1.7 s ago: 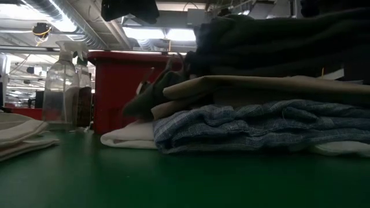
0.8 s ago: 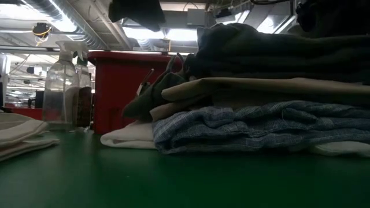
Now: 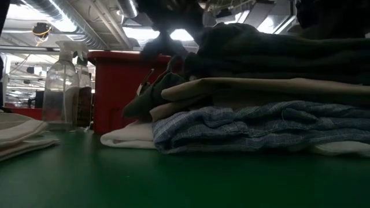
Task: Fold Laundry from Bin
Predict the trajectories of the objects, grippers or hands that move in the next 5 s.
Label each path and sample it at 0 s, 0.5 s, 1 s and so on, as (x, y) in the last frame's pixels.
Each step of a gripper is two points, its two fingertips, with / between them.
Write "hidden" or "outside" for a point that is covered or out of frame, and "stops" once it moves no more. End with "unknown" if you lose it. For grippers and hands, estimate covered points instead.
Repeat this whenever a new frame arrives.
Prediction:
folded dark green garment: (283, 57) (283, 57) (282, 56) (272, 52) (254, 52) (240, 55) (238, 59) (238, 62) (237, 63) (236, 68) (236, 71)
robot's left gripper: (198, 68)/(210, 57) (216, 66)/(223, 58) (213, 48)/(214, 47) (201, 30)/(202, 29) (167, 29)/(168, 28) (146, 39)/(148, 37) (130, 53)/(137, 47) (124, 39)/(130, 32) (168, 34)/(174, 26) (171, 96)/(177, 96) (166, 109)/(172, 110)
robot's right gripper: (323, 39)/(329, 55) (322, 39)/(328, 55) (322, 38)/(327, 55) (322, 38)/(328, 54) (305, 28)/(310, 46) (288, 57)/(294, 67) (290, 75)/(296, 80) (294, 64)/(300, 71) (286, 57)/(291, 65) (289, 94)/(294, 97) (293, 101)/(297, 103)

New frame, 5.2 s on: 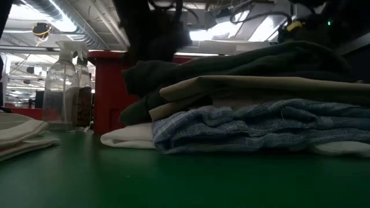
folded dark green garment: (236, 69) (236, 69) (236, 69) (236, 86) (236, 90) (236, 84) stops
folded khaki garment: (269, 88) (269, 88) (269, 88) (269, 95) (269, 106) (269, 94) stops
folded light brown garment: (256, 103) (256, 103) (256, 103) (256, 109) (256, 117) (256, 109) stops
folded blue plaid garment: (266, 126) (266, 126) (266, 126) (265, 129) (265, 134) (265, 129) stops
olive garment with straps: (221, 107) (221, 107) (221, 107) (221, 116) (221, 122) (221, 116) stops
robot's left gripper: (162, 94)/(168, 95) (160, 61)/(165, 55) (168, 38)/(173, 28) (159, 104)/(164, 102) (153, 128)/(157, 129) (188, 71)/(192, 60) (242, 16)/(250, 2) (252, 17)/(260, 5) (251, 20)/(259, 10) (251, 22)/(259, 11) (256, 9)/outside
robot's right gripper: (292, 88)/(296, 90) (285, 49)/(288, 56) (298, 23)/(293, 40) (319, 80)/(308, 84) (329, 102)/(316, 101) (333, 57)/(318, 62) (329, 18)/(314, 24) (344, 13)/(337, 22) outside outside outside

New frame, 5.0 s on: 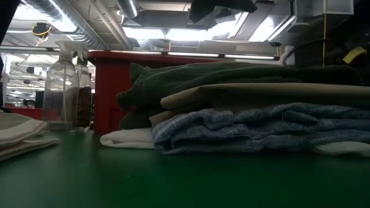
folded dark green garment: (236, 84) (226, 82) (217, 79) (211, 78) (210, 82) (207, 84) (204, 80) (202, 76) stops
folded khaki garment: (269, 94) (258, 92) (247, 90) (240, 88) (236, 94) (230, 96) (226, 84) (223, 74) (223, 69) stops
folded light brown garment: (256, 109) (245, 106) (235, 103) (228, 102) (226, 105) (222, 106) (219, 97) (217, 89) (217, 86) stops
folded blue plaid garment: (265, 129) (253, 127) (240, 125) (232, 124) (231, 126) (230, 124) (230, 113) (230, 103) (231, 98) stops
folded white garment: (237, 142) (231, 142) (226, 142) (223, 142) (223, 142) (223, 141) (225, 139) (227, 137) stops
olive garment with straps: (221, 116) (212, 114) (202, 113) (197, 112) (197, 113) (197, 114) (197, 110) (197, 107) stops
folded pale green garment: (283, 146) (270, 144) (257, 142) (249, 142) (248, 142) (250, 137) (255, 125) (259, 115) (257, 111) stops
robot's left gripper: (256, 9)/outside outside outside outside outside (341, 141)/outside (339, 140)/(342, 141) (338, 65)/(342, 66) (332, 63)/(336, 63) stops
robot's right gripper: outside outside outside outside outside outside outside outside outside (362, 114)/outside (320, 124)/(340, 141)

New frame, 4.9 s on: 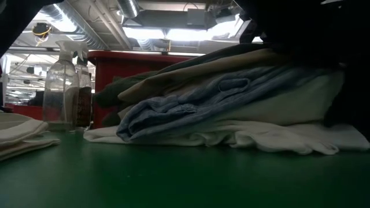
folded dark green garment: (202, 73) (202, 73) (201, 72) (201, 71) (201, 71) (201, 71) (201, 71) (201, 71) (205, 69) (212, 65) (209, 60)
folded khaki garment: (223, 69) (223, 70) (223, 73) (223, 73) (223, 73) (223, 73) (223, 73) (223, 73) (224, 72) (222, 67) (210, 62)
folded light brown garment: (217, 86) (217, 87) (215, 91) (215, 91) (214, 91) (214, 91) (214, 91) (214, 91) (214, 92) (213, 90) (205, 84)
folded blue plaid garment: (230, 99) (229, 102) (228, 107) (228, 107) (228, 107) (228, 107) (228, 107) (228, 107) (231, 109) (231, 113) (219, 108)
olive garment with straps: (197, 106) (197, 106) (197, 107) (197, 107) (197, 107) (197, 107) (197, 107) (197, 107) (200, 106) (205, 103) (202, 100)
folded pale green garment: (256, 112) (254, 114) (254, 120) (254, 120) (254, 120) (253, 120) (253, 120) (253, 120) (255, 122) (253, 126) (240, 122)
robot's left gripper: (331, 61)/(335, 61) (328, 59)/(338, 59) (324, 49)/(350, 47) outside outside (76, 30)/(80, 25) (83, 106)/(92, 102) (88, 120)/(99, 114) (108, 144)/(122, 137) (132, 140)/(140, 133) (139, 134)/(142, 132)
robot's right gripper: (323, 123)/(343, 139) (324, 131)/(345, 147) (329, 133)/(349, 149) (331, 134)/(350, 150) (331, 134)/(350, 150) (329, 132)/(349, 149) (329, 132)/(349, 149) (329, 132)/(349, 149) (328, 130)/(347, 148) (313, 127)/(331, 144) (292, 131)/(309, 147)

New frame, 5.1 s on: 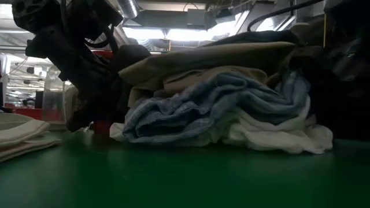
folded dark green garment: (208, 60) (206, 57) (208, 54) (208, 58) (208, 62) (207, 62) (207, 65) (208, 69) (209, 72) (209, 75) (198, 68)
folded khaki garment: (208, 61) (206, 58) (211, 55) (216, 56) (221, 56) (221, 56) (225, 60) (226, 67) (230, 75) (232, 84) (204, 73)
folded light brown garment: (203, 83) (200, 79) (203, 75) (208, 77) (213, 78) (213, 78) (216, 82) (218, 87) (222, 94) (224, 101) (199, 91)
folded blue plaid garment: (217, 107) (217, 104) (219, 101) (224, 103) (229, 106) (228, 105) (233, 107) (230, 110) (230, 117) (229, 121) (207, 113)
folded white garment: (223, 133) (220, 131) (216, 126) (218, 128) (219, 130) (220, 131) (223, 132) (216, 131) (214, 132) (212, 133) (191, 129)
olive garment with straps: (201, 99) (200, 95) (201, 90) (202, 92) (202, 95) (202, 95) (202, 99) (202, 102) (205, 104) (205, 106) (191, 102)
folded pale green garment: (237, 121) (235, 118) (232, 115) (237, 117) (242, 120) (242, 120) (246, 121) (241, 123) (239, 127) (237, 129) (216, 123)
robot's left gripper: (141, 132)/(143, 130) (149, 124)/(150, 123) (159, 110)/(159, 110) (173, 90)/(173, 90) (137, 125)/(138, 125) (137, 126)/(137, 125) (132, 129)/(133, 128) stops
robot's right gripper: (286, 130)/(303, 147) (282, 133)/(287, 139) (273, 127)/(274, 127) (258, 104)/(259, 106) (300, 141)/(302, 143) (305, 143)/(312, 148) (316, 132)/(328, 138) (290, 126)/(302, 132) (279, 124)/(291, 129) (271, 132)/(282, 138) (253, 134)/(257, 138)

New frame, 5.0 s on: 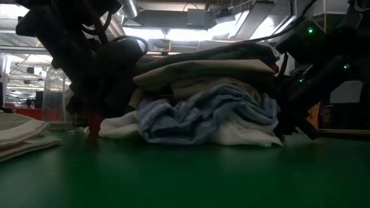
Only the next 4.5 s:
folded dark green garment: (198, 68) (194, 59) (193, 59) (185, 62) (181, 63) (176, 63) (172, 64) (172, 64) (171, 65) (169, 66)
folded khaki garment: (204, 73) (199, 58) (202, 58) (203, 61) (200, 61) (196, 61) (194, 61) (195, 60) (196, 62) (197, 65)
folded light brown garment: (199, 91) (194, 77) (195, 78) (194, 83) (191, 83) (188, 84) (186, 84) (186, 84) (186, 87) (186, 90)
folded blue plaid garment: (207, 113) (206, 104) (210, 105) (210, 108) (210, 109) (209, 109) (209, 110) (213, 111) (215, 114) (214, 117)
folded white garment: (191, 129) (184, 124) (186, 127) (190, 129) (188, 130) (187, 130) (184, 131) (182, 131) (178, 132) (176, 133)
olive garment with straps: (191, 102) (186, 92) (185, 94) (180, 99) (176, 100) (173, 100) (170, 101) (170, 101) (169, 103) (168, 105)
folded pale green garment: (216, 123) (212, 116) (216, 119) (219, 122) (220, 122) (222, 123) (223, 124) (223, 125) (223, 126) (224, 128)
robot's left gripper: (132, 129)/(132, 129) (143, 120)/(143, 120) (132, 129)/(134, 128) (90, 138)/(92, 134) (17, 113)/(13, 103) (84, 1)/outside (146, 14)/outside (167, 13)/(169, 6) (152, 69)/(155, 67) (146, 101)/(149, 99)
robot's right gripper: (253, 134)/(257, 138) (242, 125)/(243, 125) (255, 134)/(256, 134) (261, 138)/(262, 139) (269, 144)/(270, 145) (274, 144)/(279, 150) (319, 135)/(325, 139) (312, 75)/(315, 88) (301, 47)/(302, 62) (284, 116)/(288, 121)

